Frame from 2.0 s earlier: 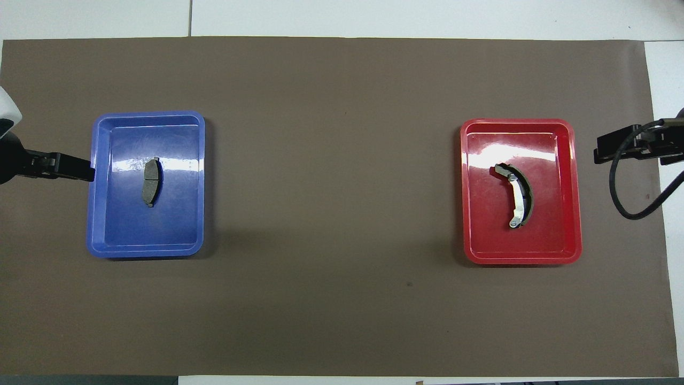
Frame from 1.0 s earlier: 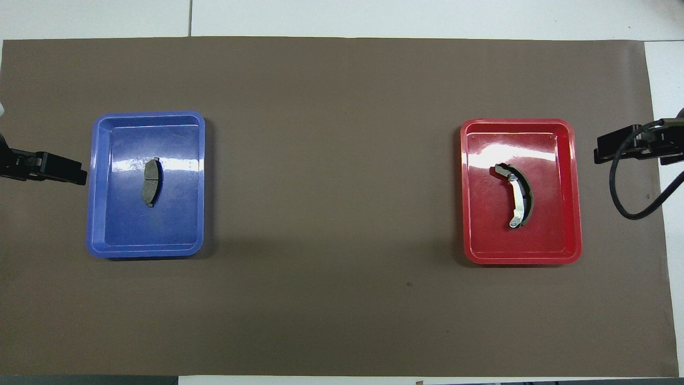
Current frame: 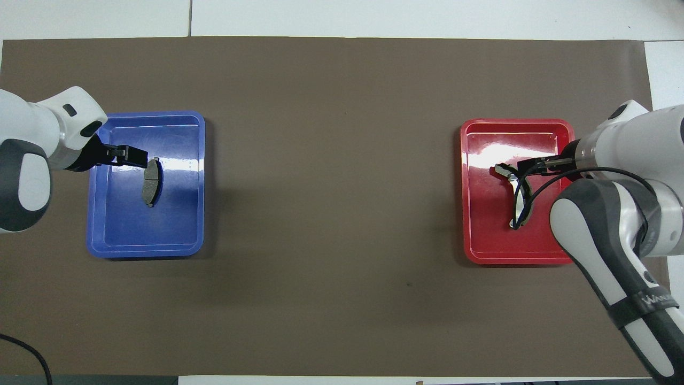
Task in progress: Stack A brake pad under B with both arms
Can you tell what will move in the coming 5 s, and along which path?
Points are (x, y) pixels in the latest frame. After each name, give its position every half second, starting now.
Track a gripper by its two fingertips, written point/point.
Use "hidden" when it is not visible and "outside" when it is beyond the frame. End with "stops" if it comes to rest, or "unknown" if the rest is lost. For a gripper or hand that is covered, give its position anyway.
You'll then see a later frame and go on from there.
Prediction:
small grey brake pad: (152, 182) (152, 182) (152, 182) (153, 181) (143, 166) (194, 159) (262, 173) (298, 185) (304, 187) stops
curved silver and black brake shoe: (516, 194) (516, 194) (516, 194) (516, 194) (516, 194) (525, 176) (526, 162) (513, 160) (509, 160) (452, 169) hidden
robot's left gripper: (140, 160)/(97, 159) (166, 173)/(129, 172) (172, 179)/(137, 178) (161, 176)/(146, 176) (151, 164)/(134, 163) (201, 150)/(183, 148) (267, 165)/(250, 162) (310, 181)/(295, 181) (311, 173)/(281, 175) (223, 152)/(183, 150) (128, 147)/(81, 139)
robot's right gripper: (568, 166)/(524, 168) (550, 179)/(511, 183) (539, 185)/(503, 190) (528, 187)/(508, 190) (526, 187)/(510, 189) (537, 170)/(520, 172) (539, 152)/(521, 155) (523, 153)/(505, 155) (523, 153)/(505, 156) (464, 163)/(446, 166) (365, 170)/(347, 170)

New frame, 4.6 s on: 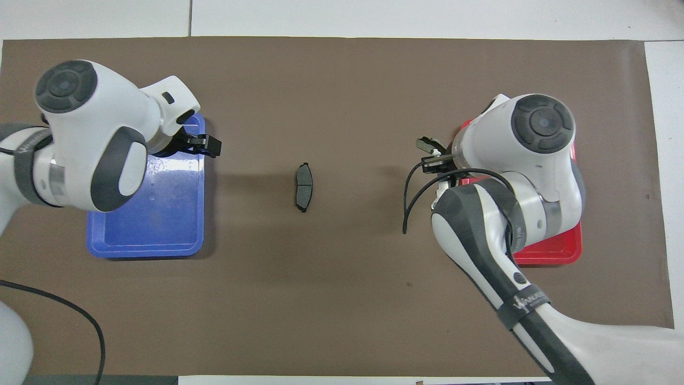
curved silver and black brake shoe: (439, 171) hidden hidden hidden hidden hidden (303, 189) stops
robot's left gripper: (207, 150)/(166, 146) (118, 150)/(69, 142) (77, 176)/(23, 168) (56, 183)/(1, 173) (62, 180)/(6, 175) (63, 172)/(6, 171) stops
robot's right gripper: (451, 165)/(433, 167) (358, 172)/(341, 172) (332, 181)/(315, 180) (323, 181)/(307, 181) (320, 183)/(303, 183) (324, 180)/(294, 179) (354, 161)/(315, 157) (470, 133)/(426, 123) (587, 136)/(533, 131) (656, 168)/(597, 161) outside/(620, 170)

